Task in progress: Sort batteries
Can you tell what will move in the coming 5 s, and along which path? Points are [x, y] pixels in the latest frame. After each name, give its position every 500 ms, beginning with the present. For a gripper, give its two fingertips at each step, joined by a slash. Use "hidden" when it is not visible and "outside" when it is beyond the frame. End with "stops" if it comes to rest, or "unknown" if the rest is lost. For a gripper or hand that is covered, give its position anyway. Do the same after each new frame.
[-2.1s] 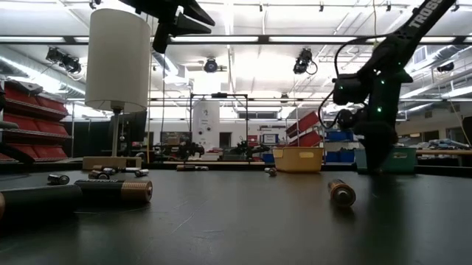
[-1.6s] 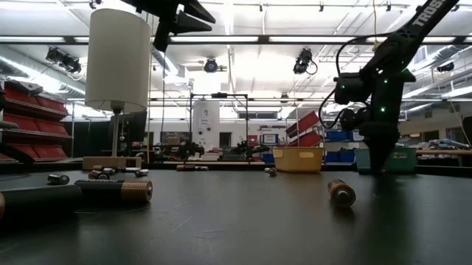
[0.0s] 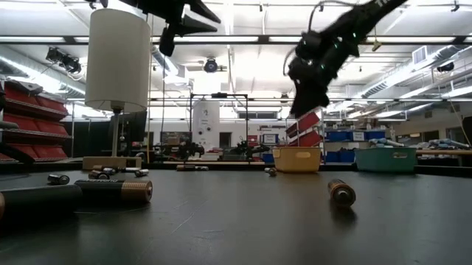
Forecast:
yellow plastic bin: [296, 160] [296, 160] [296, 160] [296, 160] [301, 158] [295, 158] [295, 158] [295, 158] [297, 157] [303, 156] [307, 159]
left gripper: [221, 22]/[218, 30] [219, 35]/[215, 43] [223, 28]/[219, 36] [225, 18]/[223, 28] [225, 18]/[223, 29] [226, 17]/[223, 27] [226, 15]/[224, 26] [227, 8]/[225, 19] [228, 7]/[225, 17] stops
right gripper: [290, 113]/[296, 118] [271, 108]/[274, 110] [267, 142]/[271, 143] [262, 158]/[265, 159] [262, 156]/[265, 157] [263, 135]/[266, 137] [282, 132]/[286, 138] [285, 132]/[290, 138] [310, 150]/[314, 151] [309, 152]/[313, 153] [299, 151]/[302, 152]

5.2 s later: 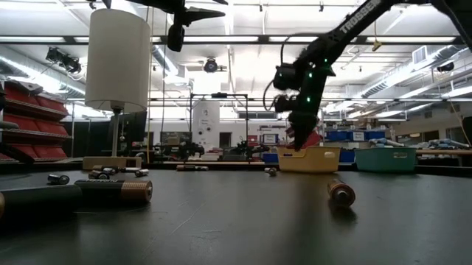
silver and black battery: [142, 173] [142, 173] [142, 173] [142, 173] [142, 173] [142, 173] [142, 173] [142, 173] [141, 173] [148, 165] [288, 158]
left gripper: [228, 4]/[226, 14] [229, 1]/[228, 9] [230, 0]/[229, 4] [230, 11]/[227, 16] [233, 38]/[229, 48] [226, 70]/[220, 81] [159, 135]/[148, 141] [146, 158]/[136, 163] [149, 166]/[142, 170] [158, 164]/[153, 167] [198, 121]/[194, 123]
right gripper: [295, 150]/[298, 152] [307, 154]/[311, 155] [312, 154]/[316, 154] [294, 123]/[298, 126] [277, 97]/[280, 101] [284, 127]/[288, 131] [264, 112]/[266, 120] [257, 100]/[257, 112] [256, 99]/[257, 111] [255, 96]/[256, 108] [266, 88]/[268, 98]

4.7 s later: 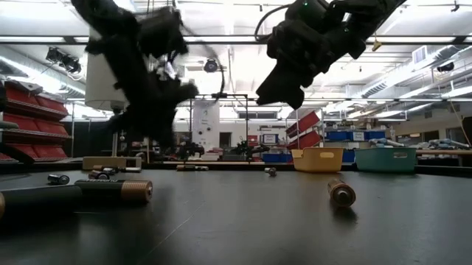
silver and black battery: [165, 146] [370, 165] [461, 174] stops
left gripper: [173, 146]/[167, 149] [216, 103]/[212, 106] [238, 78]/[235, 84] [247, 56]/[242, 64] [233, 43]/[230, 51] [230, 42]/[227, 50] [229, 42]/[226, 50] [229, 42]/[226, 50] [229, 42]/[226, 50] [227, 39]/[224, 47] [223, 30]/[219, 39]
right gripper: [256, 93]/[257, 104] [273, 84]/[275, 95] [325, 90]/[328, 98] [411, 152]/[415, 148] [436, 155]/[444, 153] [440, 155]/[454, 155] [443, 158]/[463, 158] [444, 166]/[469, 165] [448, 173]/[471, 172] [452, 175]/[471, 174] [457, 174]/[469, 174]

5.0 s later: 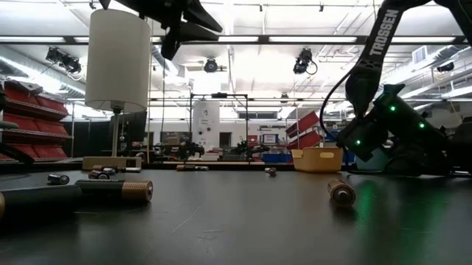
silver and black battery: [463, 174] [394, 171] [331, 145] [320, 127] hidden hidden hidden hidden hidden hidden hidden
left gripper: [223, 30]/[219, 39] [222, 31]/[219, 39] [221, 33]/[218, 42] [220, 36]/[217, 45] [219, 38]/[216, 47] [218, 39]/[215, 47] [218, 39]/[215, 47] [208, 53]/[204, 61] [197, 68]/[193, 75] [197, 65]/[193, 73] [198, 63]/[193, 71]
right gripper: [457, 174]/[469, 174] [397, 171]/[405, 172] [329, 143]/[339, 146] [318, 127]/[324, 128] [347, 127]/[351, 126] [363, 129]/[367, 129] [358, 129]/[363, 128] [299, 90]/[305, 96] [240, 51]/[248, 65] [265, 109]/[274, 118] [277, 148]/[285, 153]

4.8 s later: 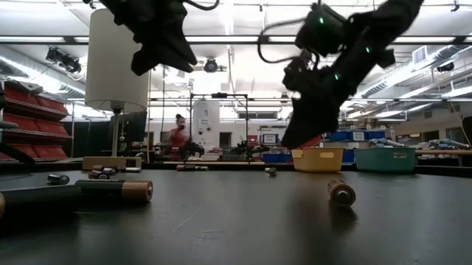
left gripper: [197, 63]/[192, 71] [199, 62]/[194, 70] [201, 61]/[196, 70] [201, 61]/[196, 69] [201, 61]/[196, 69] [201, 61]/[196, 69] [203, 60]/[197, 69] [208, 54]/[203, 62] [210, 51]/[205, 59] [208, 48]/[204, 57] [183, 50]/[177, 60]
right gripper: [281, 144]/[289, 149] [271, 153]/[279, 157] [261, 161]/[269, 165] [258, 167]/[266, 171] [261, 169]/[266, 174] [263, 172]/[267, 177] [269, 126]/[273, 131] [295, 134]/[302, 135] [297, 118]/[306, 122] [265, 100]/[272, 107] [252, 87]/[256, 97]

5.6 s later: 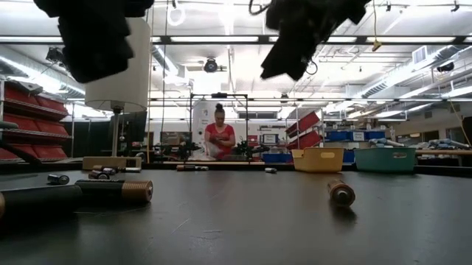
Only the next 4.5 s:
black and copper battery: [35, 204] [35, 204] [35, 204] [35, 204] [35, 204] [35, 204] [35, 204] [35, 204] [34, 204] [54, 170]
left gripper: [133, 56]/[126, 69] [123, 91]/[114, 100] [122, 118]/[112, 123] [95, 73]/[84, 83] [84, 56]/[70, 67] [49, 142]/[33, 147] [50, 167]/[32, 177] [60, 197]/[43, 215] [56, 207]/[42, 223] [69, 174]/[56, 184]
right gripper: [261, 66]/[262, 79] outside outside [316, 1]/[319, 7] [320, 0]/[323, 4] outside outside outside outside outside

